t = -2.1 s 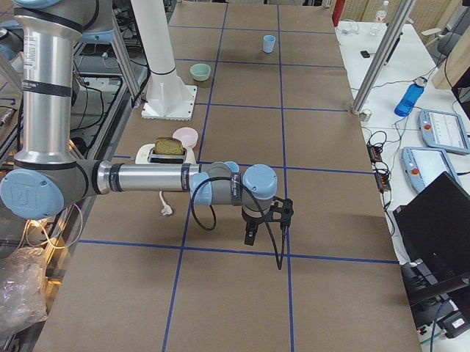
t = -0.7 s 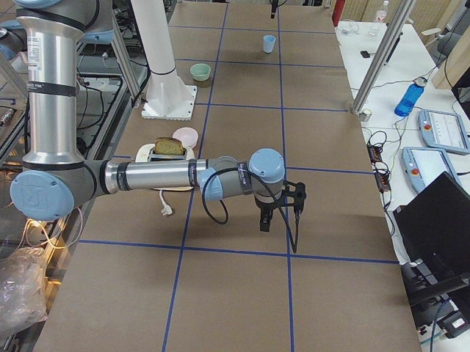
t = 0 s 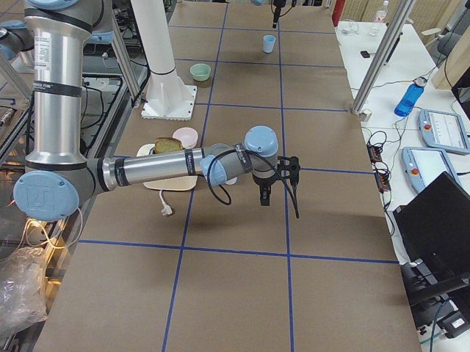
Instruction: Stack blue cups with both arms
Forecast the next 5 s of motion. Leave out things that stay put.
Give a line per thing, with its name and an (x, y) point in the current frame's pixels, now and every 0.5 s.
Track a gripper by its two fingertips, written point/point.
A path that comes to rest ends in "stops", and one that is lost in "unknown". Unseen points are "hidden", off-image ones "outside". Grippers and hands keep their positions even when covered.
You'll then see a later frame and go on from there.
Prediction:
light blue cup: (269, 44) (269, 44) (269, 44) (269, 44) (270, 43) (271, 47) (272, 53) (270, 61) (264, 72) (261, 76) (260, 78)
left gripper: (265, 206)/(264, 203) (261, 199)/(260, 196) (257, 191)/(256, 189) (254, 184)/(252, 182) (252, 181)/(250, 179) (249, 181)/(247, 179) (246, 182)/(243, 179) (243, 182)/(240, 180) (239, 183)/(235, 180) stops
right gripper: (274, 29)/(274, 27) (273, 32)/(273, 31) (271, 36)/(271, 35) (270, 40)/(270, 38) (271, 39)/(271, 38) (272, 43)/(273, 41) (273, 48)/(274, 47) (271, 56)/(272, 54) (265, 66)/(265, 65) (262, 70)/(263, 69) (261, 72)/(262, 71)

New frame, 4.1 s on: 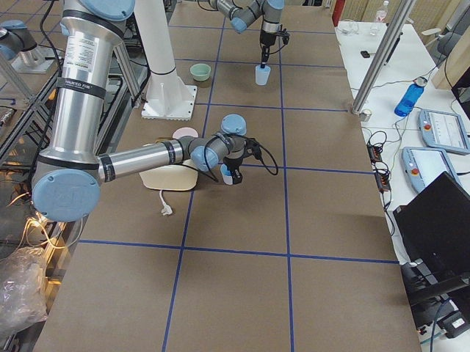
light blue cup: (262, 75) (261, 77) (260, 78) (259, 81) (259, 87) (259, 92) (260, 95) (260, 99) stops
light blue cup: (230, 173) (229, 173) (228, 174) (228, 173) (232, 169) (237, 163) (247, 147) (257, 131) (264, 117) (265, 108) (267, 99)
left gripper: (238, 183)/(234, 180) (237, 183)/(233, 179) (235, 182)/(232, 179) (235, 181)/(232, 178) (239, 176)/(236, 173) (245, 170)/(241, 167) (255, 152)/(251, 149) (265, 134)/(260, 132) (272, 119)/(268, 117) (273, 109)/(269, 107) (274, 100)/(270, 98)
right gripper: (263, 69)/(264, 67) (262, 71)/(263, 69) (261, 73)/(262, 71) (260, 75)/(261, 73) (260, 81)/(261, 79) (260, 86)/(261, 85) (260, 89)/(261, 87) (259, 91)/(261, 90) (261, 90)/(263, 89) (266, 80)/(268, 79) (272, 70)/(273, 69)

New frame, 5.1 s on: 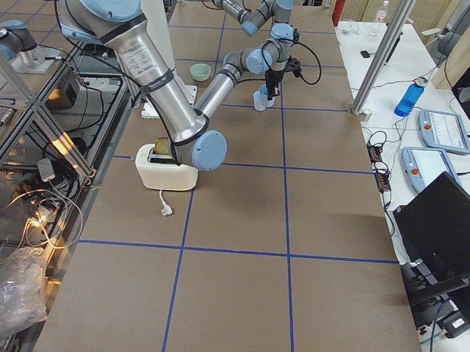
light blue cup: (267, 96) (265, 92) (264, 89) (262, 86) (262, 91) (261, 95) stops
left gripper: (274, 97)/(270, 95) (272, 93)/(268, 92) (270, 90)/(266, 89) (268, 88)/(264, 87) (267, 89)/(264, 89) (267, 91)/(263, 90) (271, 96)/(268, 95) (288, 108)/(285, 107) (304, 120)/(301, 119) (313, 143)/(311, 142) (319, 171)/(318, 169)
right gripper: (273, 67)/(275, 66) (276, 62)/(277, 60) (279, 56)/(280, 55) (281, 51)/(283, 50) (281, 51)/(283, 50) (281, 51)/(283, 50) (282, 48)/(283, 47) (285, 38)/(286, 36) (288, 27)/(289, 26) outside outside

